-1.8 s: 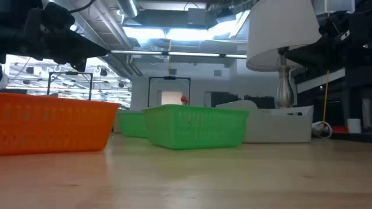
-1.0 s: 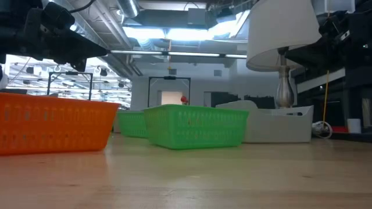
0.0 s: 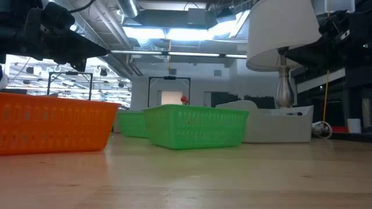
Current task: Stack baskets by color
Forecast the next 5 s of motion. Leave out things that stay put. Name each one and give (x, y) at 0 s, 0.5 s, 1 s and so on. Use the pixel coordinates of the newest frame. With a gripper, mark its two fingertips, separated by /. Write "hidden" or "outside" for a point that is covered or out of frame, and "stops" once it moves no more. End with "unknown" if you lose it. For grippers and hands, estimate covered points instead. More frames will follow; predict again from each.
robot's right gripper: (286, 54)/(285, 55) (288, 51)/(287, 52) (287, 53)/(287, 54) (290, 53)/(290, 54) (301, 45)/(300, 46) (301, 45)/(300, 46) (296, 48)/(295, 49) (292, 48)/(291, 49) (290, 48)/(289, 49) (289, 29)/(288, 29) (288, 28)/(288, 28)

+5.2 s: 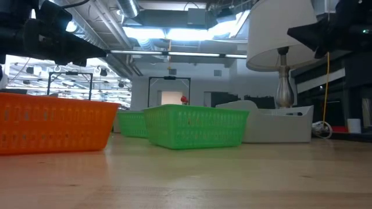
green plastic basket: (142, 124) (142, 124) (142, 124) (142, 124) (142, 124) (142, 124) (142, 124) (141, 124) (140, 124) (119, 100) (99, 76)
robot's left gripper: (105, 53)/(105, 53) (105, 49)/(105, 49) (105, 55)/(105, 55) (105, 44)/(105, 44) (125, 53)/(125, 53) (165, 81)/(165, 81) (149, 103)/(146, 105) (144, 115)/(141, 117) (141, 134)/(139, 136) (142, 76)/(142, 76) (99, 76)/(99, 76)
robot's right gripper: (287, 31)/(287, 31) (297, 1)/(297, 2) outside (273, 48)/(270, 53) (260, 38)/(257, 43) (262, 41)/(259, 46) (263, 42)/(260, 47) (263, 42)/(260, 47) (264, 50)/(261, 54) stops

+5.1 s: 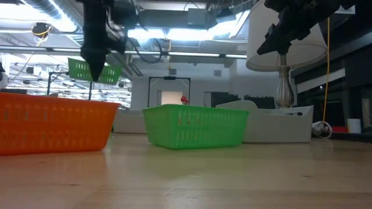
green plastic basket: (95, 71) (94, 84) (92, 97) (90, 102) hidden hidden hidden hidden hidden hidden hidden
robot's left gripper: (97, 81)/(97, 81) (89, 100)/(89, 100) (88, 104)/(88, 104) (88, 103)/(87, 104) (88, 102)/(86, 103) (86, 99)/(85, 99) (82, 94)/(81, 93) (114, 122)/(113, 122) (155, 91)/(154, 91) (97, 111)/(95, 112) (156, 112)/(157, 113)
robot's right gripper: (263, 49)/(259, 53) (263, 49)/(259, 53) (263, 49)/(259, 53) (263, 49)/(259, 53) (263, 49)/(259, 53) (263, 49)/(259, 53) (266, 56)/(262, 59) (264, 54)/(260, 58) (265, 55)/(261, 58) (264, 54)/(260, 58) (262, 52)/(259, 56)

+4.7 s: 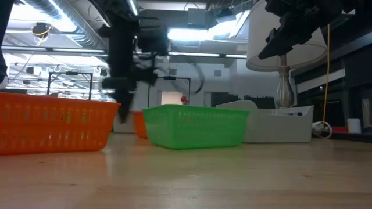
orange plastic basket: (159, 125) hidden hidden hidden hidden hidden (192, 87) (198, 99) (198, 104) (200, 112) (201, 113)
gray plastic bin: (264, 123) (276, 124) stops
robot's left gripper: (128, 120)/(127, 121) (150, 105)/(150, 106) (118, 57)/(117, 56) (98, 59)/(98, 59) (100, 66)/(100, 66) (107, 61)/(107, 60) stops
robot's right gripper: (264, 54)/(260, 58) (254, 51)/(252, 54) (218, 57)/(218, 60) (191, 104)/(191, 103) (195, 117)/(195, 115) (202, 128)/(202, 127) (197, 95)/(197, 95) (205, 100)/(205, 100) (201, 104)/(201, 104) (205, 111)/(205, 111) (204, 113)/(204, 113)

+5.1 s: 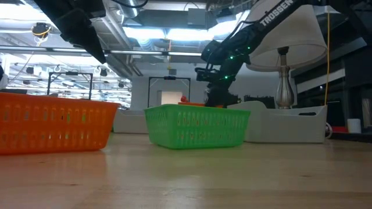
gray plastic bin: (277, 124) (277, 124) (277, 124) (277, 124) (277, 124) (262, 112) (204, 55) (168, 40) (159, 64) (156, 85) (151, 99)
robot's left gripper: (106, 61)/(106, 61) (106, 61)/(106, 61) (106, 61)/(106, 61) (106, 61)/(106, 61) (106, 61)/(106, 61) (104, 68)/(103, 68) (112, 53)/(112, 52) (110, 40)/(109, 39) stops
robot's right gripper: (204, 113)/(203, 113) (202, 111)/(202, 110) (210, 103)/(210, 103) (274, 91)/(272, 93) (299, 115)/(295, 116) (296, 133)/(295, 133) (218, 68)/(218, 68) (158, 34)/(158, 34) (151, 72)/(151, 72) (151, 81)/(151, 81) (151, 82)/(152, 83)

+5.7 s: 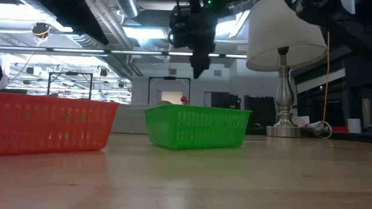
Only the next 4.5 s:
green plastic basket: (196, 127) (196, 127) (183, 123) (147, 125) (147, 125) (136, 125) (120, 124) stops
robot's left gripper: (109, 42)/(108, 41) (109, 42)/(108, 41) (109, 42)/(108, 41) (109, 42)/(108, 41) (109, 42)/(108, 41) (109, 42)/(108, 40) (108, 46)/(108, 44) (126, 76)/(126, 74) (115, 100)/(116, 100) (112, 107)/(113, 107)
robot's right gripper: (196, 71)/(196, 77) (203, 89)/(198, 96) (188, 137)/(185, 135) (119, 87)/(124, 88) (172, 100)/(176, 99) (159, 112)/(164, 114) (156, 101)/(160, 103) (230, 90)/(232, 86) (275, 73)/(280, 70) (275, 77)/(280, 76)

